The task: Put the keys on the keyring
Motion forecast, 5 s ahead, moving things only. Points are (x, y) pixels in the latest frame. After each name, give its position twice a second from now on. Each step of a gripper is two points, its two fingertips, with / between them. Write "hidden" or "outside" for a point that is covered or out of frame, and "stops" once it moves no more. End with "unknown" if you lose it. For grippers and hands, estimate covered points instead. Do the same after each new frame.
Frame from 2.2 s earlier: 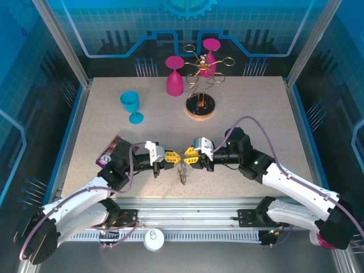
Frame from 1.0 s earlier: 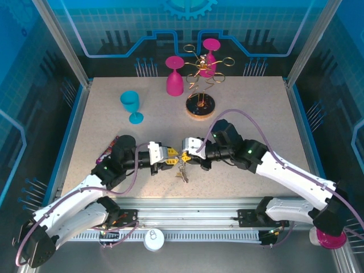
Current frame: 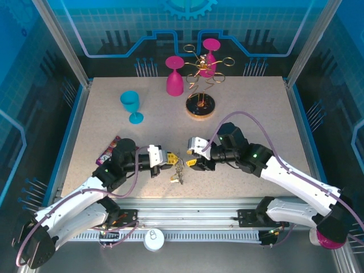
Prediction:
robot's right gripper: (188, 162)/(188, 153) (182, 159)/(182, 155) (183, 159)/(183, 159) (181, 160)/(181, 160) (181, 163)/(181, 156) (188, 168)/(190, 158) (185, 162)/(187, 157) (184, 161)/(185, 158) (185, 159)/(185, 159) (184, 161)/(186, 154) (184, 160)/(185, 153)

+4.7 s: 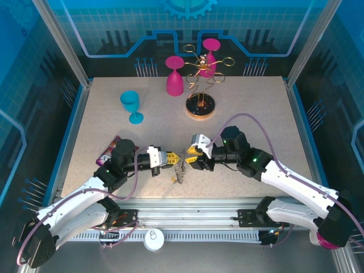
robot's right gripper: (187, 160)/(188, 153) (182, 160)/(182, 156) (182, 157)/(182, 157) (181, 158)/(181, 158) (180, 159)/(180, 158) (187, 161)/(188, 154) (182, 158)/(183, 154) (182, 157)/(182, 157) (182, 157)/(182, 157) (180, 158)/(180, 158) (187, 159)/(188, 153)

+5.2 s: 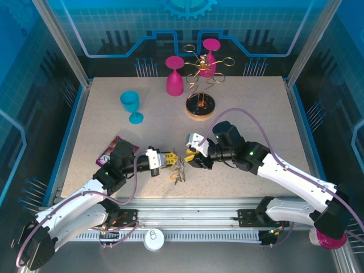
large metal keyring with keys: (179, 166) (179, 166) (177, 167) (180, 166) (179, 165) (180, 165) (180, 164) (172, 161) (161, 157) (159, 155) (168, 156)
robot's left gripper: (178, 158)/(178, 158) (178, 157)/(178, 157) (178, 157)/(178, 157) (178, 157)/(178, 157) (178, 156)/(178, 157) (178, 156)/(178, 157) (178, 155)/(178, 155) (177, 149)/(179, 160) (153, 124)/(169, 143) (109, 122)/(130, 119) (110, 130)/(131, 124)
robot's right gripper: (186, 159)/(187, 153) (182, 158)/(182, 156) (184, 160)/(186, 154) (185, 167)/(187, 159) (181, 161)/(182, 156) (184, 156)/(184, 155) (186, 154)/(187, 153) (191, 150)/(191, 149) (184, 146)/(185, 145) (159, 144)/(159, 144) (193, 164)/(193, 163)

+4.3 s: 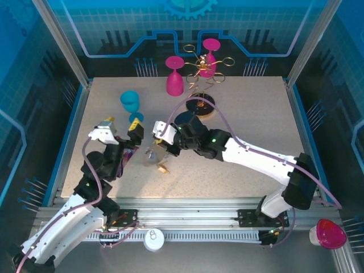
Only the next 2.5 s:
large metal keyring with keys: (155, 155) (165, 156) (174, 156) (180, 156) stops
robot's left gripper: (114, 118)/(137, 119) (109, 128)/(129, 123) (110, 133)/(131, 126) (108, 133)/(129, 129) (118, 131)/(138, 131) (117, 128)/(137, 127)
robot's right gripper: (159, 140)/(159, 140) (184, 162)/(184, 161) (208, 164)/(208, 156) (231, 133)/(243, 126) (235, 132)/(249, 128) (235, 128)/(250, 124)

